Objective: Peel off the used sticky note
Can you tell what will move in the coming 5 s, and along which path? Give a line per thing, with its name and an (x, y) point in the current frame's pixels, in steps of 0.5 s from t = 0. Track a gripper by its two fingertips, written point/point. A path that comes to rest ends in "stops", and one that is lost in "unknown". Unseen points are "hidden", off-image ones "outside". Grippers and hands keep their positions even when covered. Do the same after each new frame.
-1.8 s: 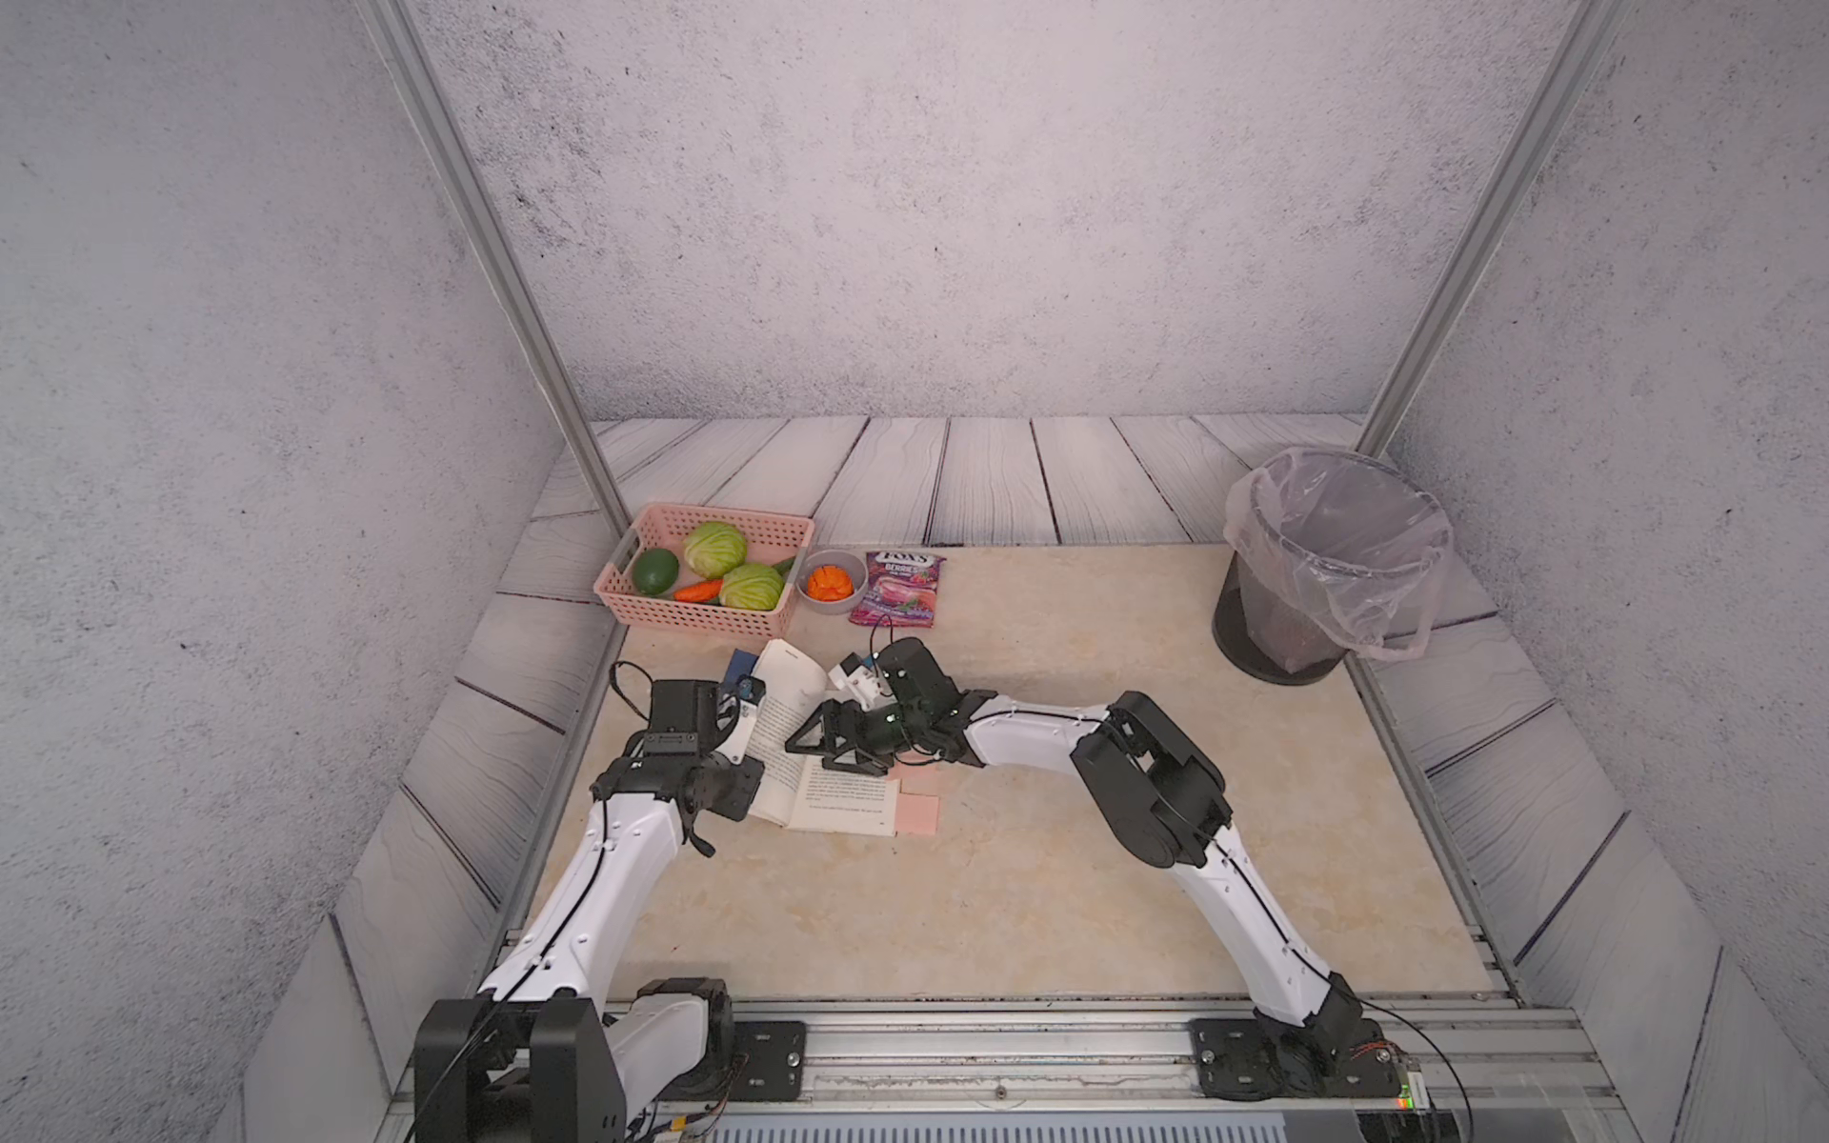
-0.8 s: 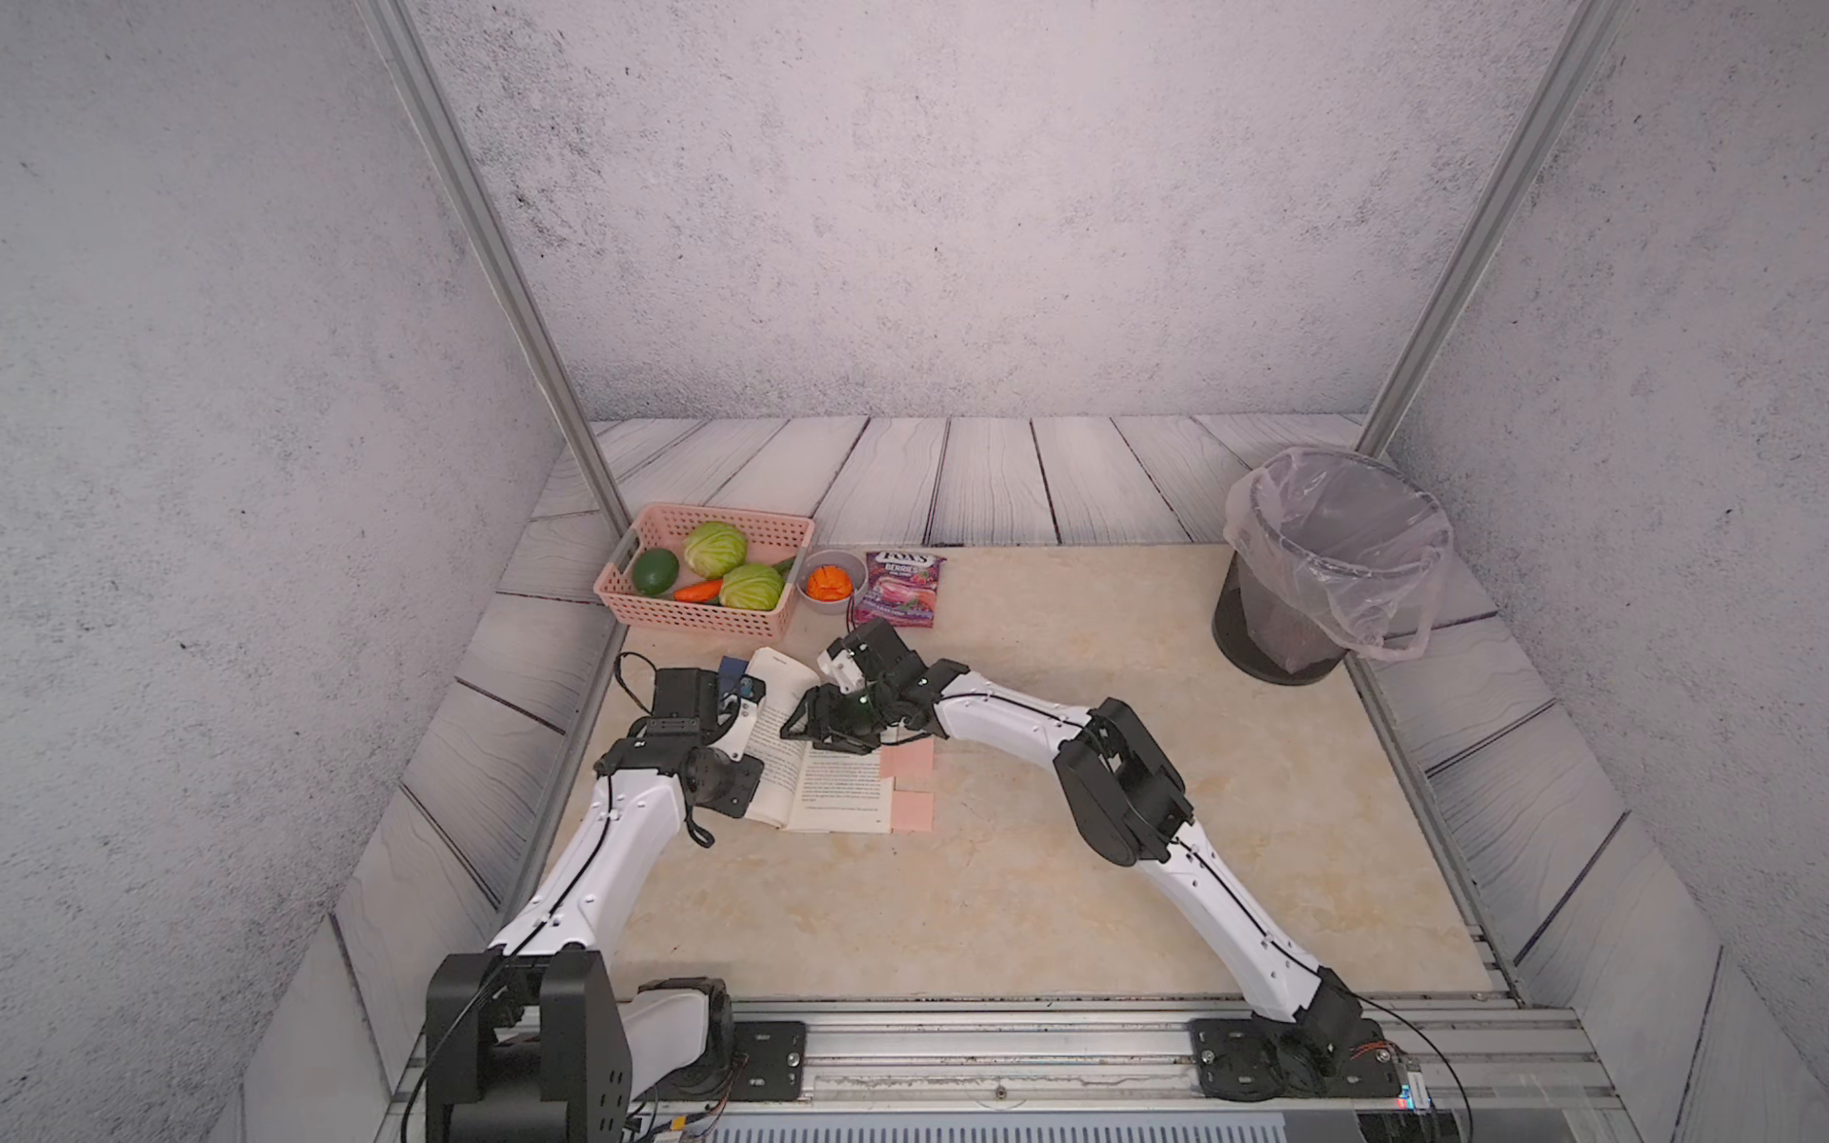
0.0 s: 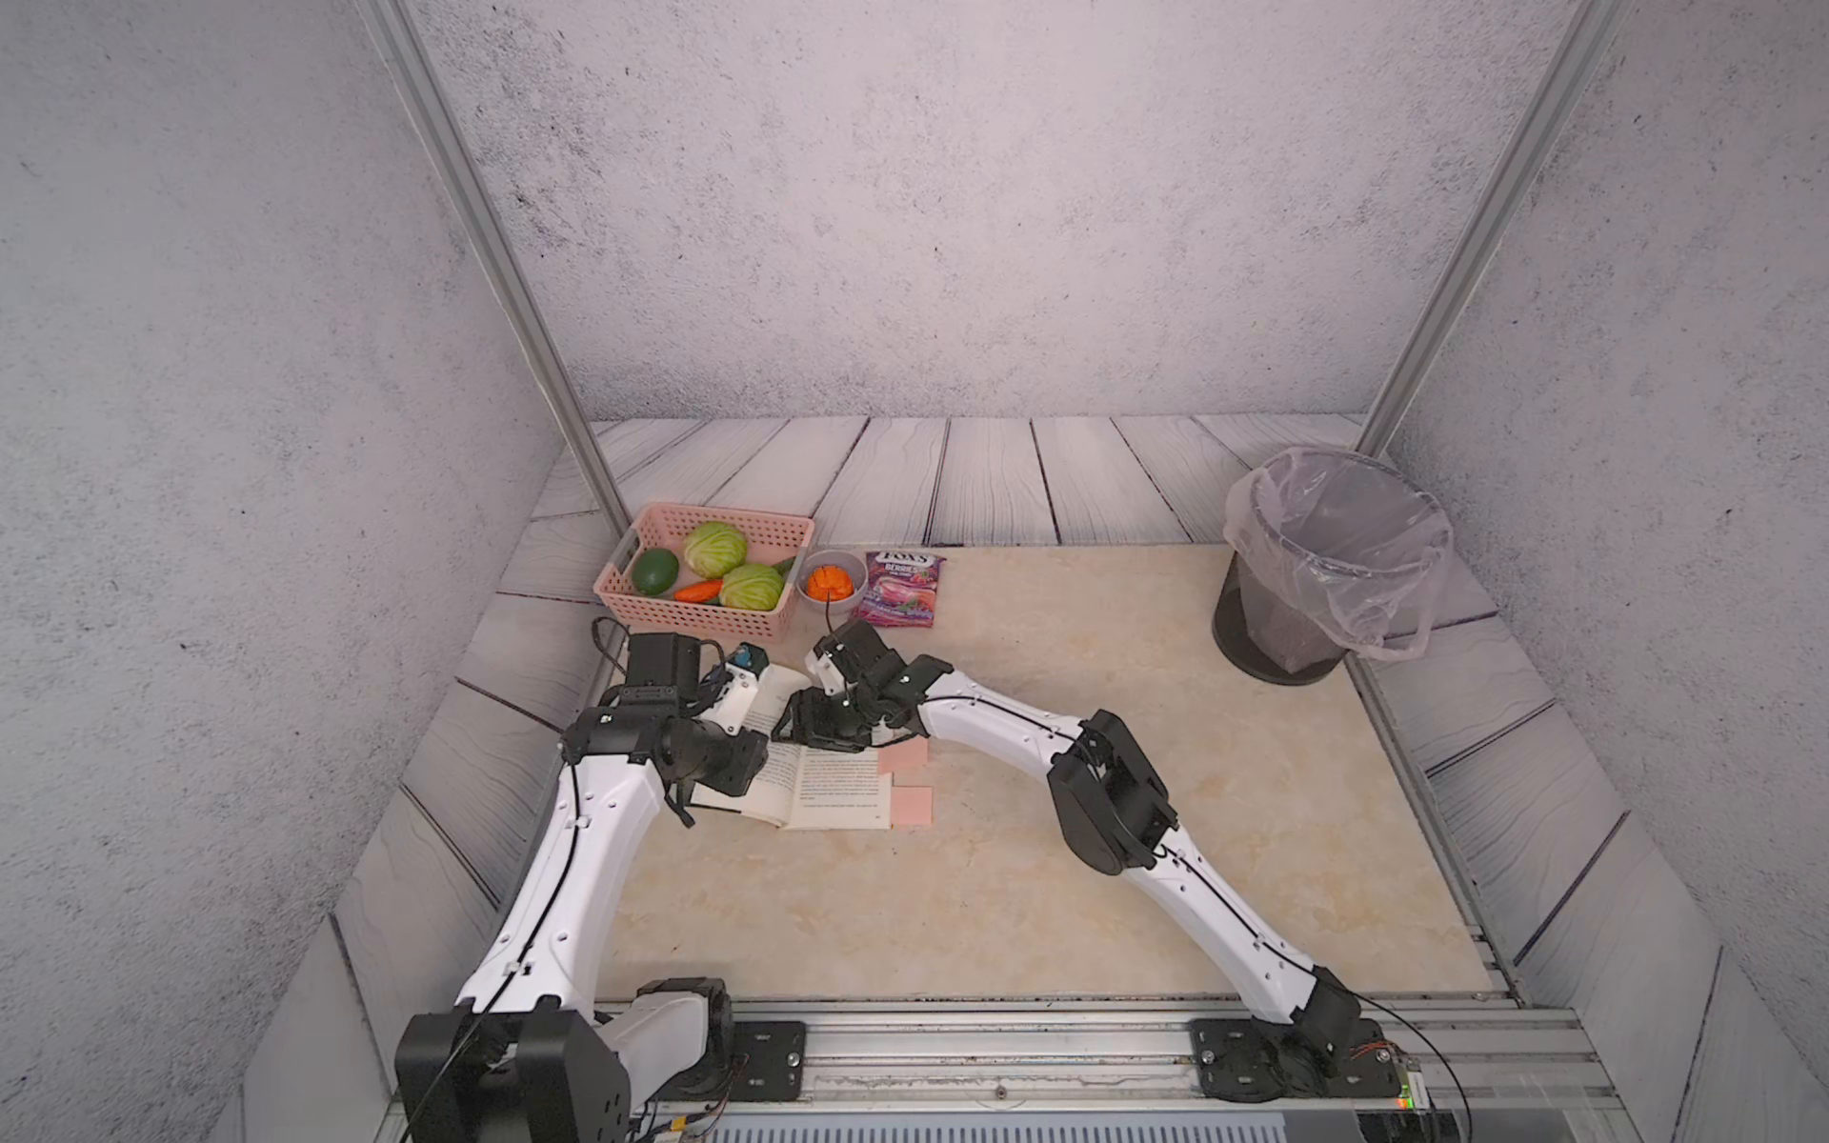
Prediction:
blue paperback book: (795, 749) (789, 749) (787, 749) (784, 747) (785, 741) (806, 742) (780, 741) (753, 724) stops
used pink sticky note: (906, 763) (906, 763) (906, 763) (902, 752) (903, 750) (908, 761) (854, 784) (765, 775) stops
pink sticky note: (912, 809) (912, 809) (910, 809) (905, 795) (905, 791) (910, 803) (832, 826) (722, 804) (700, 797) (700, 797) (714, 803)
robot's left gripper: (729, 747)/(761, 761) (760, 768)/(761, 769) (754, 764)/(756, 764) (751, 764)/(753, 764) (751, 760)/(753, 760) (774, 759)/(780, 762) (779, 764)/(785, 766) (776, 767)/(781, 770) (722, 734)/(742, 742) (691, 690)/(693, 691) (688, 681)/(689, 681)
robot's right gripper: (773, 739)/(809, 745) (773, 741)/(809, 746) (795, 754)/(835, 757) (816, 757)/(856, 759) (828, 745)/(866, 747) (831, 762)/(868, 765) (831, 760)/(871, 762) (829, 749)/(870, 751) (864, 773)/(904, 775) (926, 785)/(940, 784) (958, 804)/(968, 802)

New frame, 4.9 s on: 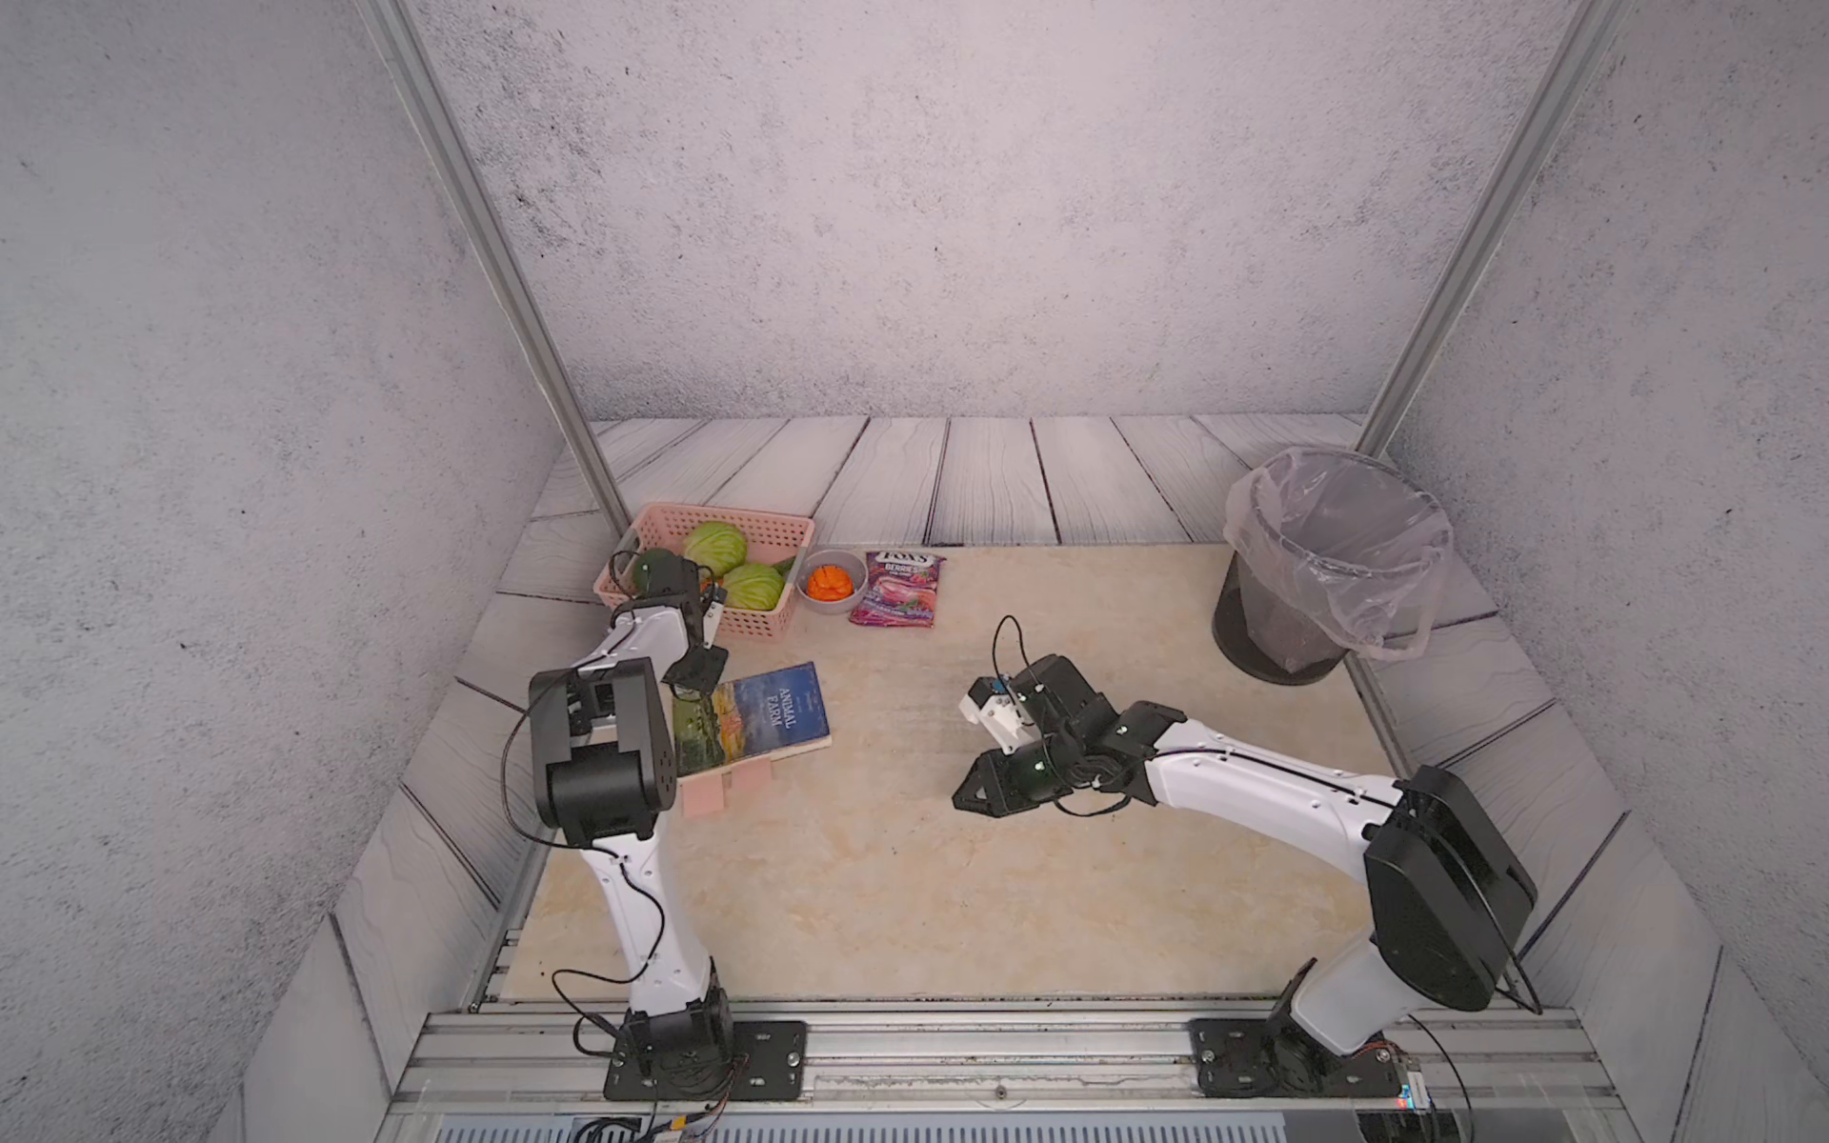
blue paperback book: (749, 720) (793, 747) (836, 773) (880, 800) (880, 800) (880, 800) (880, 800) (894, 798) (900, 793) stops
used pink sticky note: (746, 772) (810, 794) (874, 817) (937, 840) (937, 840) (937, 840) (937, 840) (966, 823) (976, 813) stops
pink sticky note: (700, 797) (771, 827) (841, 856) (912, 886) (912, 886) (912, 886) (912, 886) (957, 867) (975, 854) stops
robot's left gripper: (686, 679)/(687, 679) (699, 696)/(701, 696) (766, 746)/(767, 747) (836, 767)/(838, 768) (847, 777)/(848, 777) (809, 758)/(810, 759) (815, 784)/(815, 785) (835, 802)/(837, 803) stops
robot's right gripper: (956, 802)/(966, 799) (961, 803)/(972, 800) (970, 806)/(987, 805) (963, 806)/(991, 807) (911, 816)/(946, 817) (900, 841)/(936, 843) (888, 827)/(924, 829) (911, 806)/(947, 811) (917, 798)/(955, 803) (908, 790)/(944, 798) (887, 775)/(918, 786)

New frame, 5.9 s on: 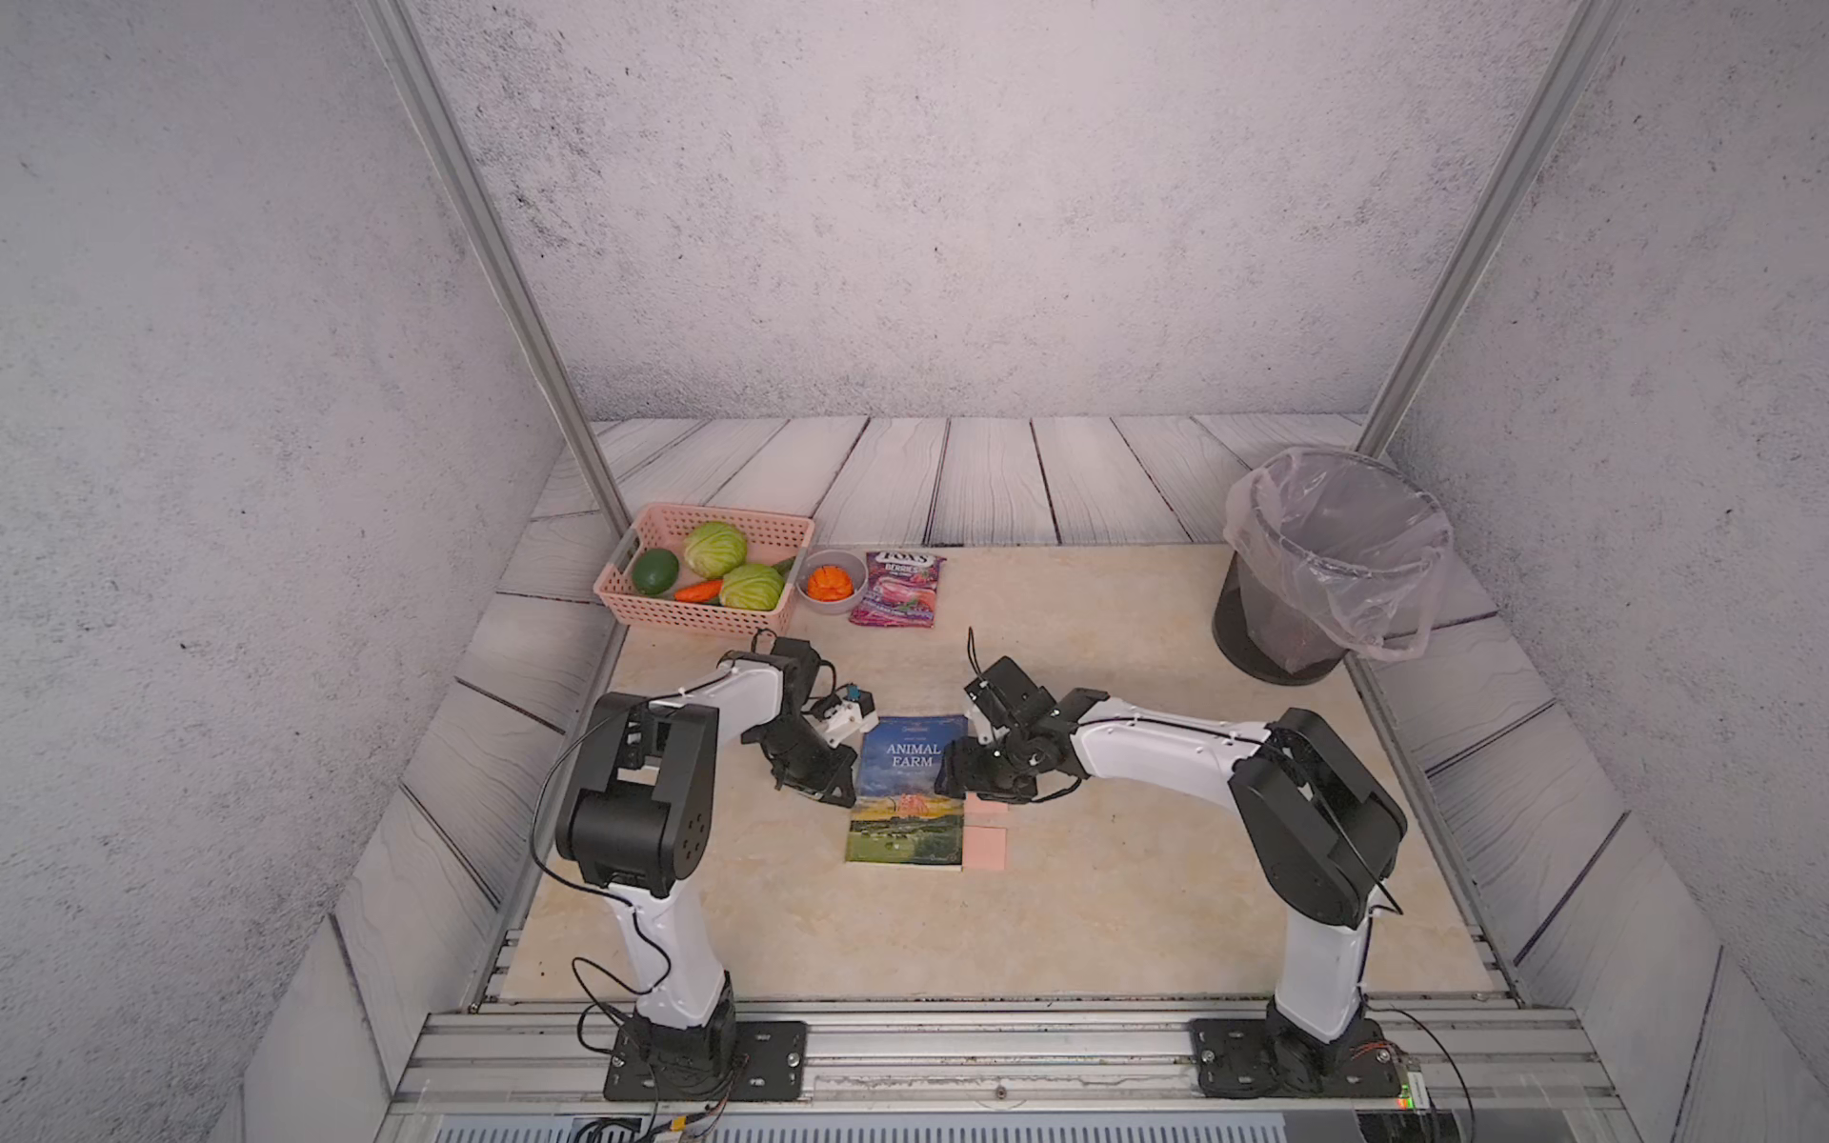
blue paperback book: (909, 789) (909, 789) (908, 787) (906, 786) (906, 786) (902, 786) (888, 784) (869, 781) (849, 777) stops
used pink sticky note: (983, 809) (983, 809) (983, 809) (983, 809) (983, 809) (979, 807) (965, 805) (944, 804) (923, 803) stops
pink sticky note: (983, 849) (983, 849) (983, 847) (983, 846) (983, 846) (979, 846) (962, 846) (937, 846) (912, 846) stops
robot's left gripper: (851, 804)/(852, 804) (851, 804)/(852, 804) (851, 804)/(852, 804) (851, 804)/(852, 804) (851, 803)/(852, 804) (840, 800)/(854, 805) (834, 778)/(856, 788) (842, 764)/(873, 774) (837, 756)/(875, 766) (821, 761)/(859, 775) (813, 766)/(853, 781)
robot's right gripper: (937, 788)/(978, 792) (930, 787)/(969, 792) (924, 788)/(963, 795) (903, 775)/(939, 786) (893, 773)/(927, 784) (871, 775)/(908, 785) (870, 777)/(910, 787) (854, 762)/(890, 775) (846, 753)/(877, 767) (862, 756)/(898, 771) (889, 765)/(930, 785)

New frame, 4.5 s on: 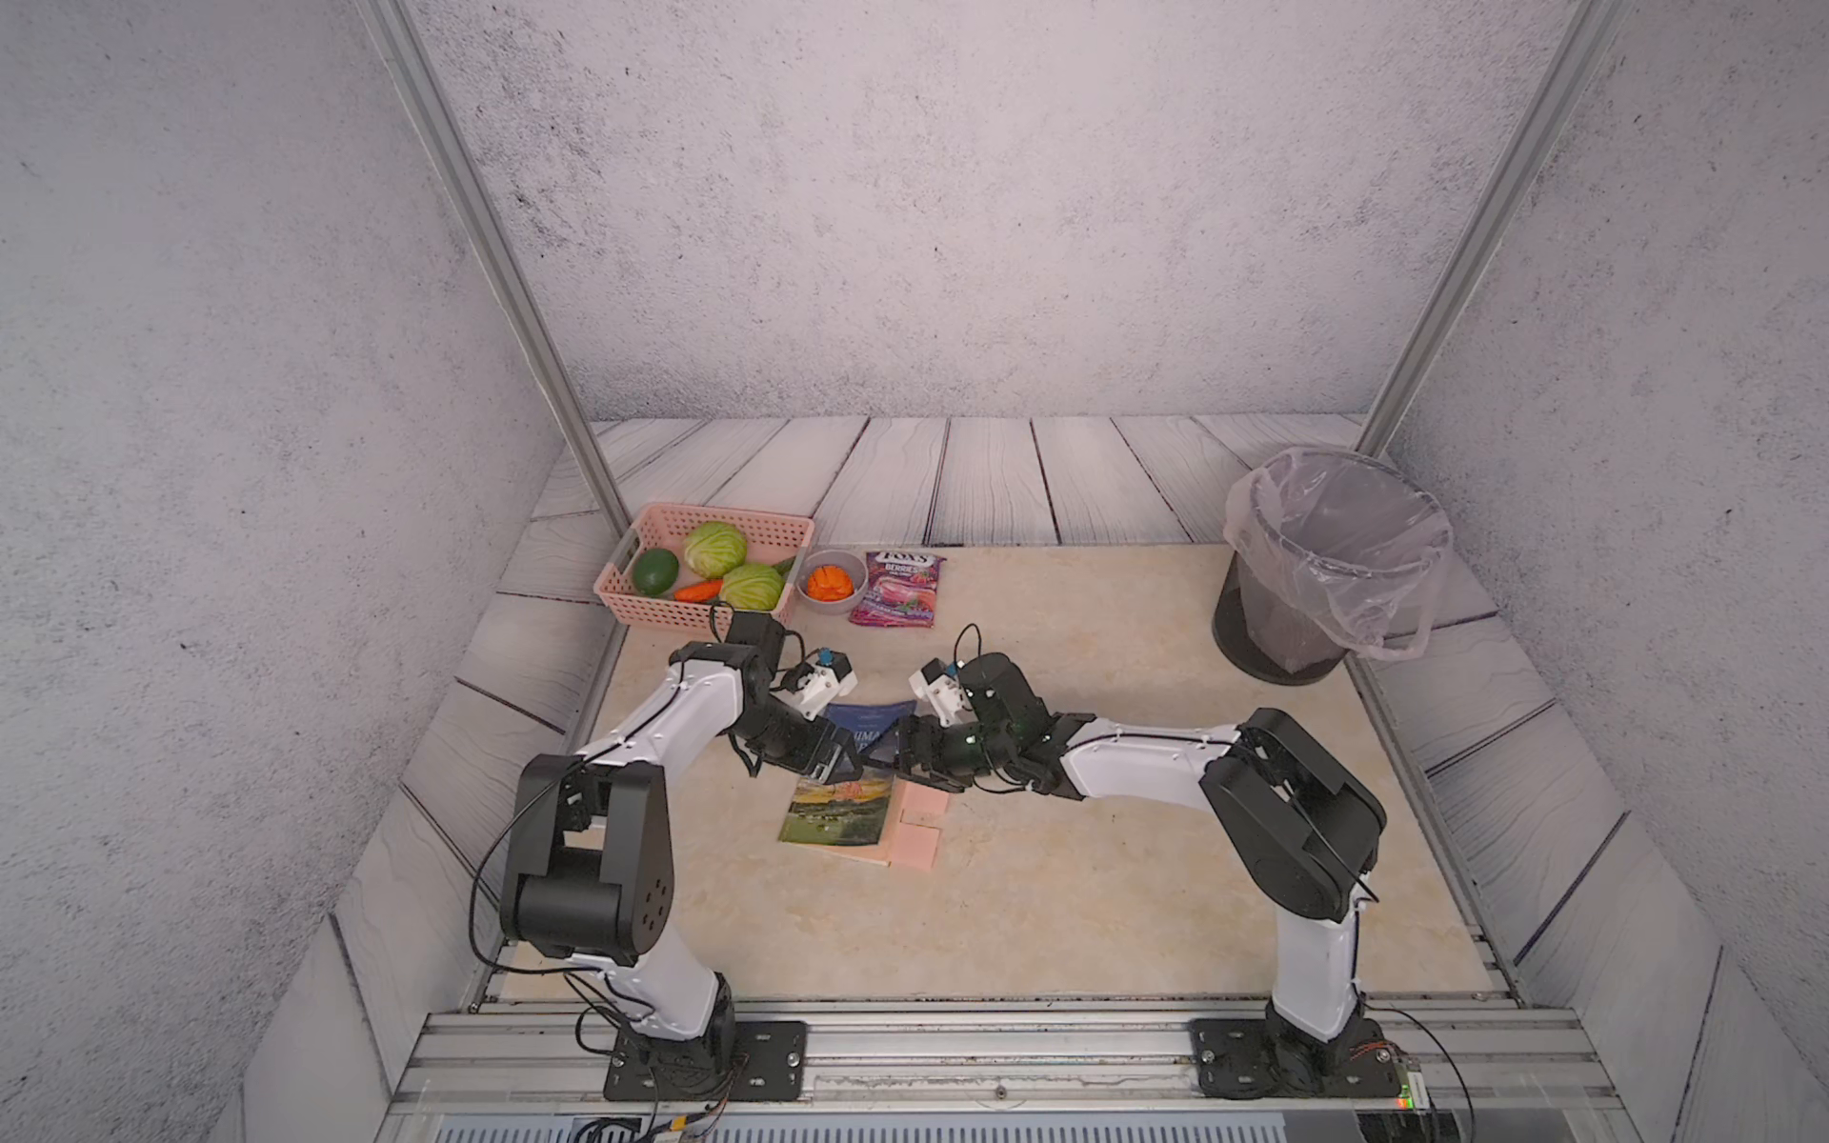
robot's right gripper: (862, 756)/(898, 771) (889, 765)/(930, 785) (876, 746)/(915, 769) (873, 758)/(912, 782) (865, 751)/(904, 775) (863, 753)/(903, 777) (855, 749)/(894, 773) (846, 744)/(884, 768) (834, 732)/(869, 758) stops

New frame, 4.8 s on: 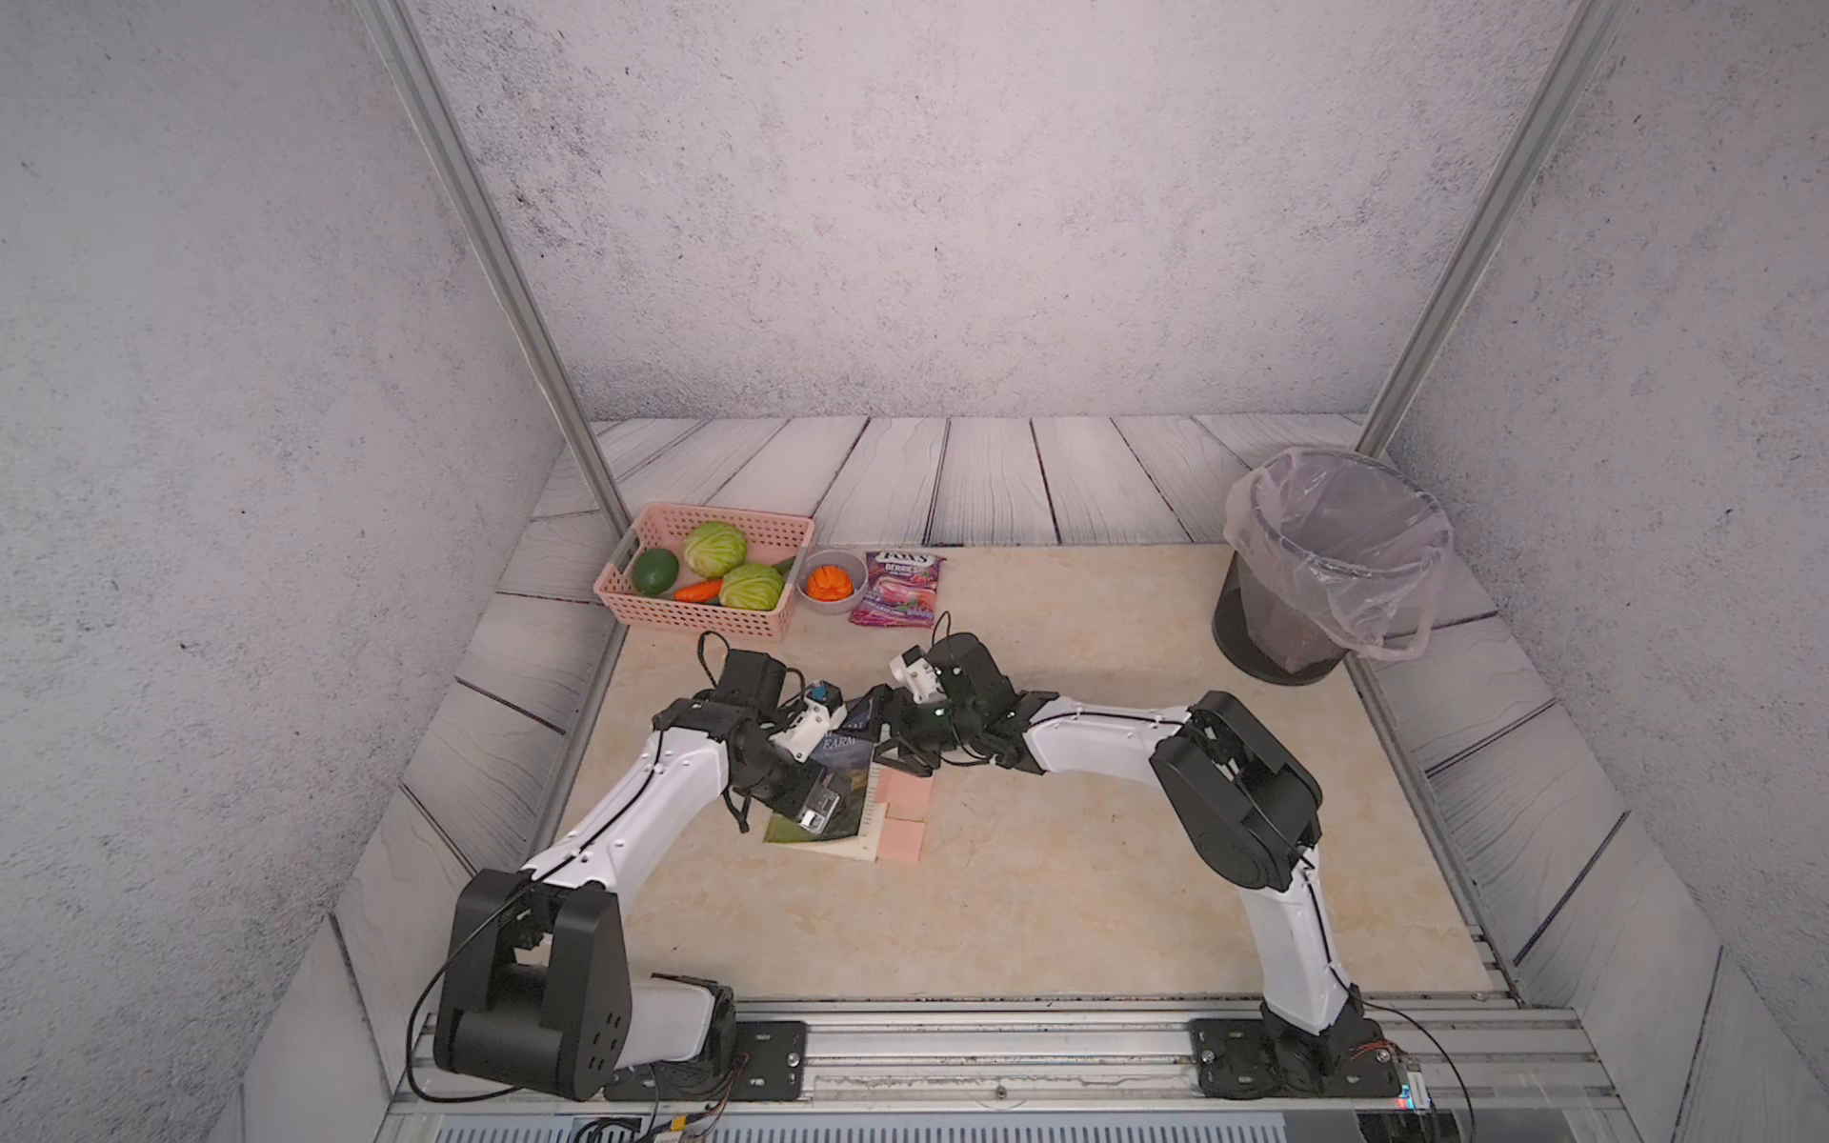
blue paperback book: (832, 774) (832, 772) (829, 772) (827, 772) (826, 772) (824, 771) (811, 768) (796, 765) (781, 762) stops
used pink sticky note: (906, 797) (903, 794) (900, 792) (898, 788) (897, 785) (896, 782) (885, 779) (867, 773) (848, 767) stops
pink sticky note: (900, 840) (900, 837) (900, 834) (898, 831) (897, 828) (895, 825) (884, 822) (871, 817) stops
robot's left gripper: (789, 780)/(846, 811) (798, 770)/(855, 808) (789, 759)/(849, 798) (802, 772)/(848, 837) (797, 794)/(832, 865) (807, 772)/(842, 841) (809, 783)/(818, 798) (803, 793)/(805, 796) (779, 786)/(782, 788) stops
robot's right gripper: (833, 730)/(867, 756) (833, 727)/(867, 755) (830, 719)/(862, 749) (828, 714)/(859, 746) (826, 710)/(856, 742) (820, 707)/(850, 739) (819, 706)/(850, 739) (842, 714)/(874, 745) (853, 725)/(886, 745) (844, 763)/(879, 772) (850, 762)/(887, 766)

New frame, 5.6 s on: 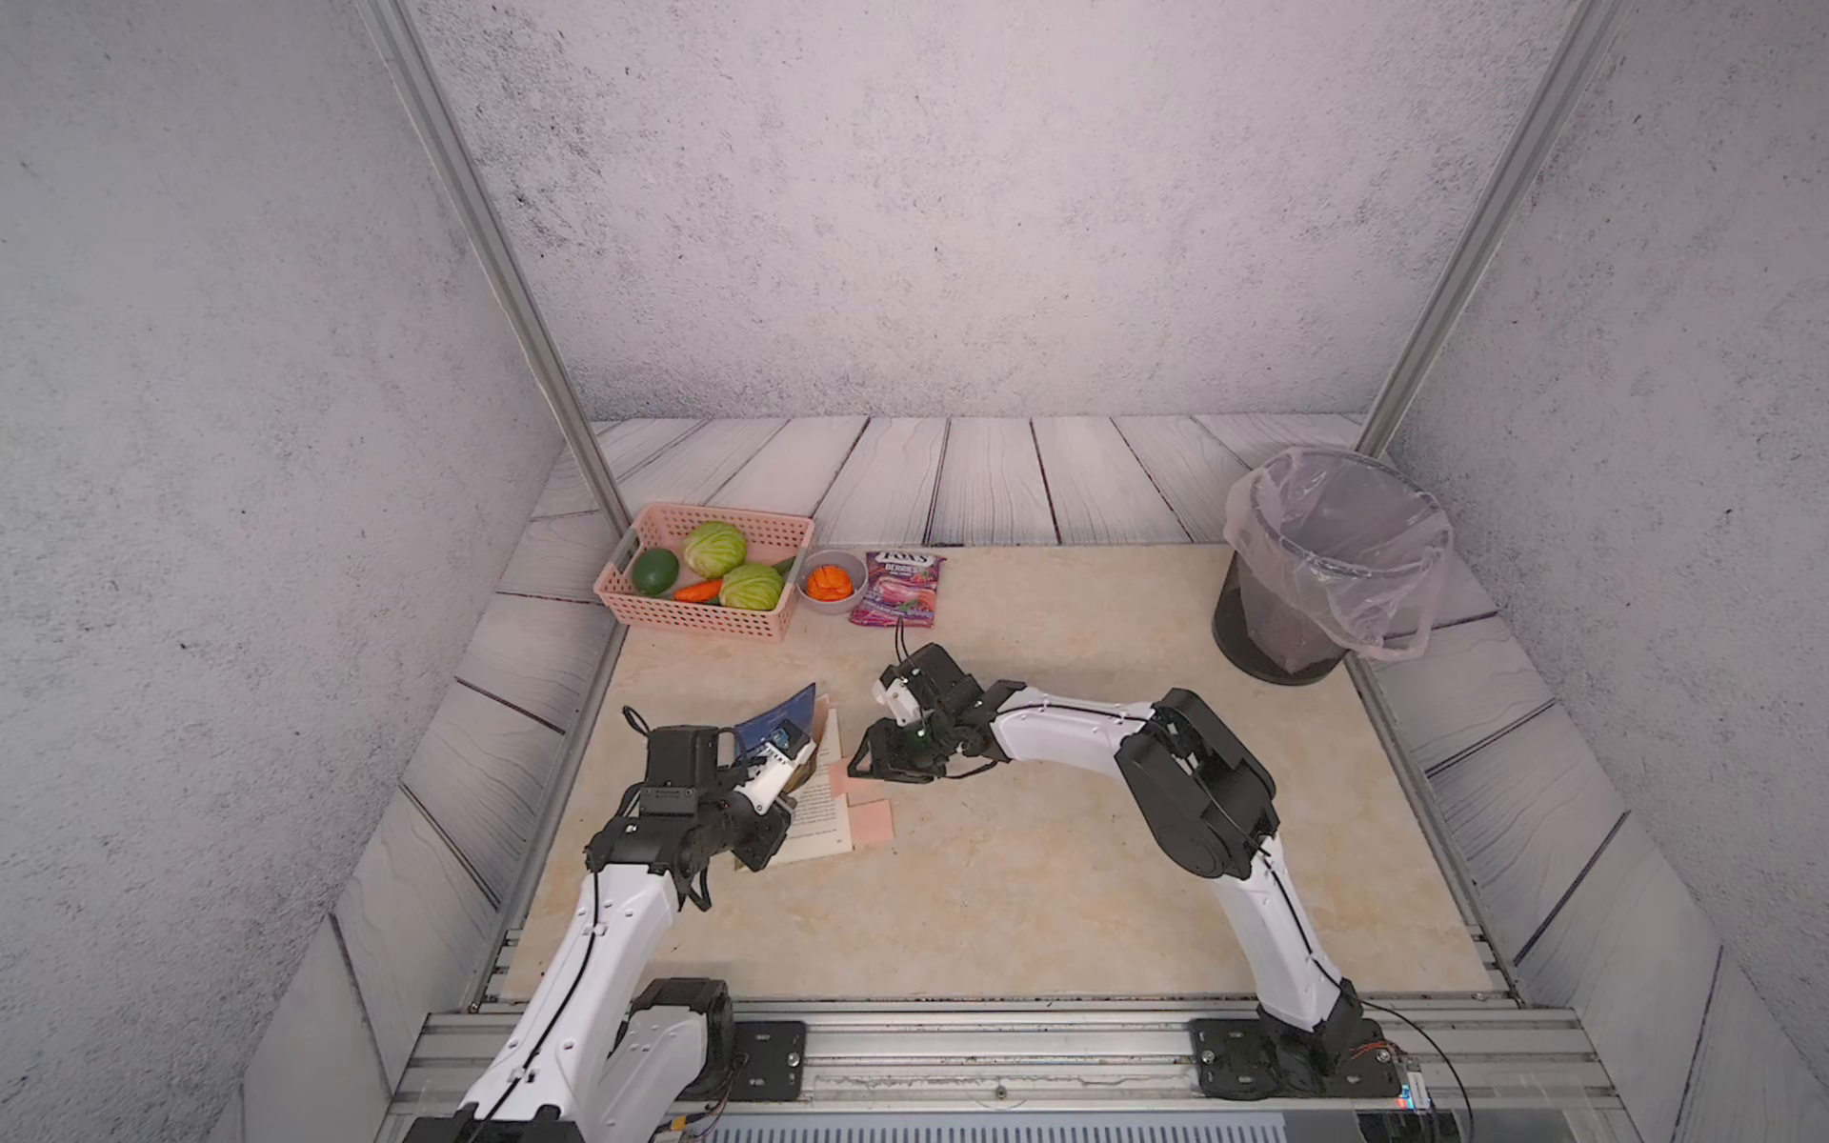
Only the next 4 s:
used pink sticky note: (852, 777) (854, 778) (856, 779) (871, 774) (904, 757) (936, 741) (1155, 556) (1326, 494) hidden
robot's right gripper: (849, 771)/(875, 775) (858, 766)/(886, 772) (863, 767)/(895, 772) (868, 772)/(874, 773) (893, 770)/(894, 770) (931, 755)/(931, 755) (1187, 544)/(1187, 544) (1357, 498)/(1357, 498) (1340, 483)/(1390, 523)

